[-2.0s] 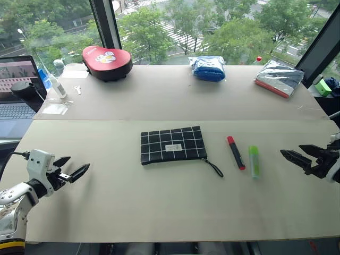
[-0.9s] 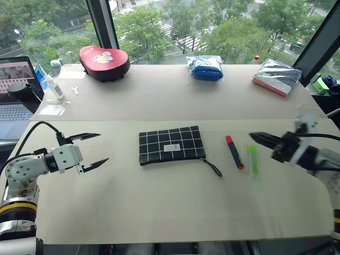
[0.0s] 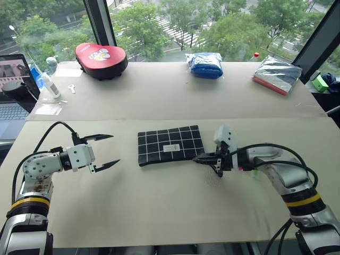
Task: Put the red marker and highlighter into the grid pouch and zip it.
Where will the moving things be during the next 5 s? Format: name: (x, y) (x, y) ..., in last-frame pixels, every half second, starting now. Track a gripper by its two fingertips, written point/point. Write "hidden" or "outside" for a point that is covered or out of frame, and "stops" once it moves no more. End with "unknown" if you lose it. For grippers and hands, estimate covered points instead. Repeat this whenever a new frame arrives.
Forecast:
black grid pouch: (172, 145) (172, 144) (171, 144) (171, 144) (173, 145) (173, 145) (173, 144) (173, 142) (173, 140) (174, 135) (175, 128)
left gripper: (114, 136)/(121, 159) (114, 135)/(121, 159) (115, 136)/(122, 159) (118, 137)/(125, 160) (134, 143)/(137, 168) (148, 145)/(149, 168) (154, 145)/(154, 163) (158, 149)/(159, 159) (163, 152)/(164, 154) (163, 143)/(164, 146) (162, 133)/(164, 136)
right gripper: (195, 158)/(192, 159) (195, 158)/(193, 159) (198, 145)/(196, 147) (198, 131)/(195, 133) (198, 144)/(195, 146) (198, 144)/(195, 146) (198, 144)/(196, 146) (199, 144)/(196, 146) (199, 144)/(196, 146) (203, 139)/(198, 143) (209, 132)/(200, 139)

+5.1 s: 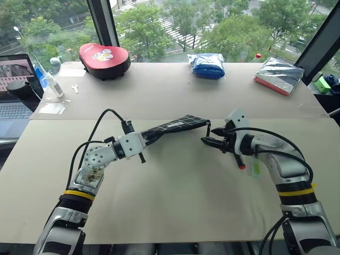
green highlighter: (255, 162) hidden hidden hidden hidden (255, 162) (255, 162) (255, 162) (256, 162) (263, 162) (261, 145)
right gripper: (210, 131)/(201, 139) (198, 131)/(191, 138) (183, 134)/(180, 138) (174, 132)/(170, 137) (186, 128)/(179, 139) (233, 140)/(223, 147) (276, 150)/(261, 155) (279, 146)/(257, 150) (273, 155)/(251, 158) (270, 158)/(256, 161) (258, 143)/(254, 146)

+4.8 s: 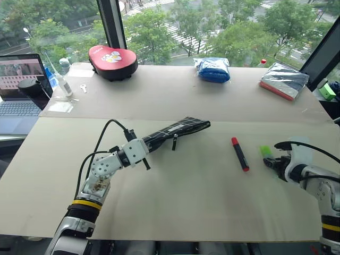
black grid pouch: (176, 131) (176, 131) (176, 132) (176, 133) (175, 130) (178, 129) (180, 130) stops
red-capped black marker: (237, 153) (237, 153) (237, 153) (237, 153) (237, 153) (237, 153) (237, 153) (239, 153) (235, 153) (232, 153) (237, 107)
green highlighter: (270, 161) (246, 121) (222, 128) (199, 135) (189, 131) hidden hidden hidden hidden hidden hidden
right gripper: (267, 158)/(263, 160) (244, 120)/(240, 125) (220, 126)/(218, 130) (196, 132)/(196, 135) (184, 128)/(184, 132) (195, 116)/(195, 132) (233, 129)/(226, 142) (247, 142)/(235, 148) (241, 150)/(234, 154) (236, 157)/(233, 159) (244, 109)/(240, 114)

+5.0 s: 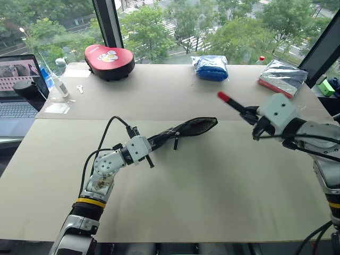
black grid pouch: (183, 131) (183, 131) (184, 130) (184, 129) (185, 131) (187, 132) (187, 132) (189, 133) (194, 135) (191, 133) (194, 140)
red-capped black marker: (237, 107) (216, 122) hidden hidden hidden hidden hidden hidden hidden hidden hidden
left gripper: (166, 135)/(168, 139) (167, 136)/(169, 139) (168, 136)/(170, 139) (169, 136)/(171, 140) (169, 137)/(171, 140) (170, 137)/(172, 141) (170, 138)/(172, 141) (171, 138)/(173, 142) (175, 140)/(177, 144) (173, 138)/(175, 141) (176, 145)/(177, 148)
right gripper: (244, 109)/(240, 114) (223, 118)/(222, 123) (213, 112)/(210, 123) (203, 106)/(199, 122) (209, 150)/(203, 163) (185, 143)/(179, 156) (177, 141)/(173, 147) (191, 140)/(189, 142) (226, 135)/(223, 138) (224, 137)/(215, 145) (253, 148)/(244, 158)

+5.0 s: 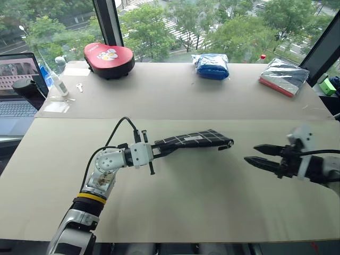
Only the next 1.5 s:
black grid pouch: (194, 140) (195, 152) (191, 156) (191, 156)
left gripper: (176, 145)/(177, 148) (178, 158)/(178, 162) (163, 141)/(165, 158) (120, 124)/(132, 128)
right gripper: (253, 148)/(244, 158) (260, 145)/(251, 155) (252, 150)/(243, 159) (252, 150)/(243, 158)

